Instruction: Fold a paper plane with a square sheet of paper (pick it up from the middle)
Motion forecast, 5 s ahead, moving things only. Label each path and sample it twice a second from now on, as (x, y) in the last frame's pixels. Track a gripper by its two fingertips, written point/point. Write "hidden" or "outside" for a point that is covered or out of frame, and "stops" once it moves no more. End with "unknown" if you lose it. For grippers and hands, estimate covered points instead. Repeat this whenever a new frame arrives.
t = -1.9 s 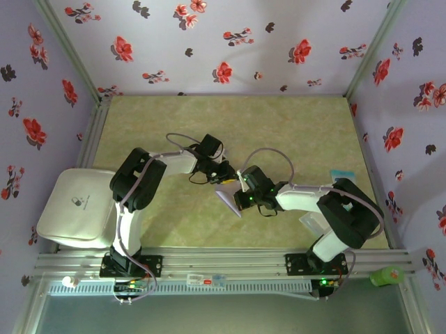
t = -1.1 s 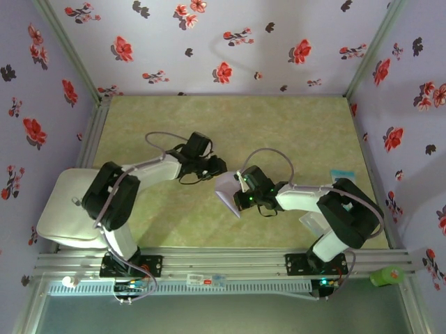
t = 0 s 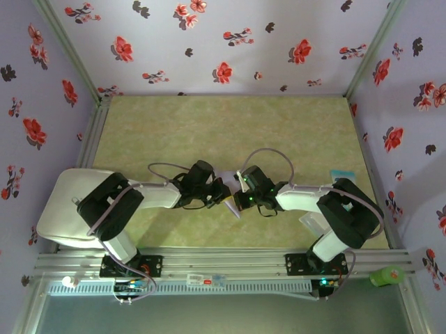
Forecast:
robot's right gripper: (237, 199)/(237, 199) (237, 199)/(237, 199) (237, 199)/(237, 199) (236, 194)/(245, 192) (234, 207)/(234, 207) (231, 210)/(232, 210) (234, 212)/(235, 212) (237, 216)/(238, 216) (242, 218)/(243, 218) (230, 213)/(231, 213) (235, 219)/(236, 219)

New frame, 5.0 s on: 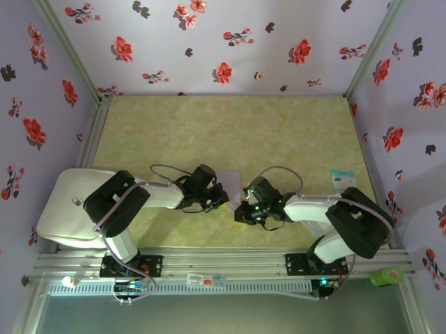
robot's left gripper: (228, 201)/(228, 201) (228, 201)/(228, 200) (228, 200)/(228, 200) (229, 198)/(229, 198) (229, 204)/(229, 204) (220, 195)/(220, 195) (215, 192)/(215, 192) (223, 193)/(224, 192) (227, 199)/(228, 199) stops
robot's right gripper: (235, 219)/(236, 219) (233, 207)/(234, 207) (230, 208)/(231, 208) (233, 211)/(234, 211) (233, 211)/(234, 211) (234, 211)/(234, 211) (234, 211)/(234, 211) (236, 212)/(236, 212) (237, 212)/(237, 212) (229, 206)/(230, 206) (231, 209)/(232, 209)

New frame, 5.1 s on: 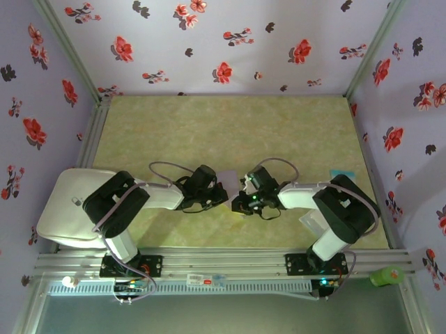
robot's left gripper: (227, 198)/(227, 198) (227, 198)/(227, 198) (227, 198)/(227, 198) (227, 198)/(227, 198) (230, 191)/(233, 190) (238, 205)/(239, 205) (232, 202)/(234, 201) (221, 196)/(223, 195) (210, 187)/(213, 185) (210, 183)/(216, 179) (211, 187)/(217, 182)
robot's right gripper: (232, 210)/(233, 211) (243, 217)/(245, 218) (238, 206)/(240, 206) (240, 212)/(241, 213) (243, 213)/(243, 213) (243, 213)/(243, 213) (243, 213)/(243, 213) (243, 212)/(243, 212) (243, 208)/(246, 209) (244, 193)/(251, 194) (241, 193)/(244, 194)

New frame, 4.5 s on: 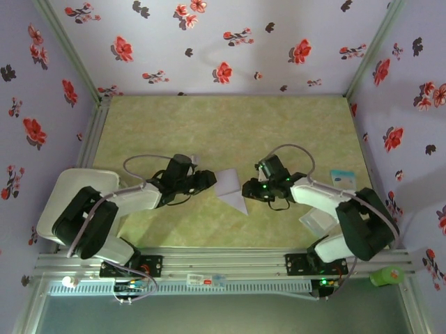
robot's left gripper: (210, 183)/(216, 179) (211, 187)/(217, 182) (208, 188)/(215, 183) (211, 186)/(218, 181) (214, 185)/(219, 181) (218, 182)/(219, 181) stops
robot's right gripper: (244, 193)/(250, 194) (241, 193)/(244, 194) (242, 191)/(242, 191) (241, 188)/(241, 188) (242, 187)/(242, 187) (243, 189)/(244, 189) (251, 186)/(259, 188) (248, 200)/(257, 197) (249, 195)/(262, 189) (246, 203)/(256, 196) (236, 205)/(243, 196)

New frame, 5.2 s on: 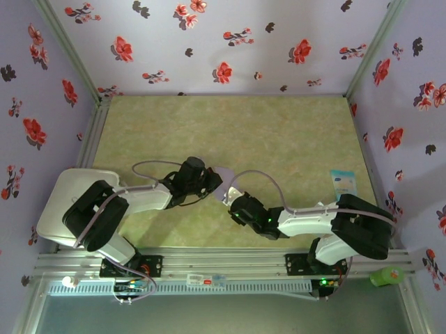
robot's left gripper: (222, 181)/(222, 181) (222, 181)/(222, 181) (223, 181)/(223, 180) (223, 181)/(223, 181) (223, 180)/(223, 180) (223, 180)/(223, 180) (223, 180)/(224, 180) (216, 177)/(220, 173) (210, 179)/(214, 175) (210, 179)/(218, 171) (211, 181)/(220, 172)

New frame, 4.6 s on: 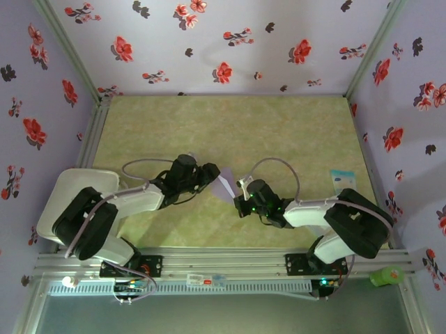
lavender paper sheet: (225, 186) (224, 189) (224, 188) (224, 188) (224, 187) (224, 187) (223, 187) (221, 188) (219, 190) (214, 191) (209, 193)
robot's left gripper: (210, 179)/(218, 171) (213, 180)/(221, 171) (216, 179)/(219, 176) (218, 177)/(218, 176) (219, 176)/(219, 176) (218, 176)/(219, 175) (218, 176)/(219, 175) (218, 176)/(219, 175) (204, 171)/(210, 164) (204, 176)/(208, 173) (207, 177)/(210, 174)
robot's right gripper: (236, 199)/(236, 199) (236, 203)/(236, 202) (236, 202)/(238, 200) (237, 203)/(241, 199) (238, 202)/(241, 199) (238, 203)/(240, 201) (237, 203)/(240, 200) (236, 202)/(237, 201) (233, 203)/(233, 203) (223, 201)/(224, 201) (220, 203)/(221, 203)

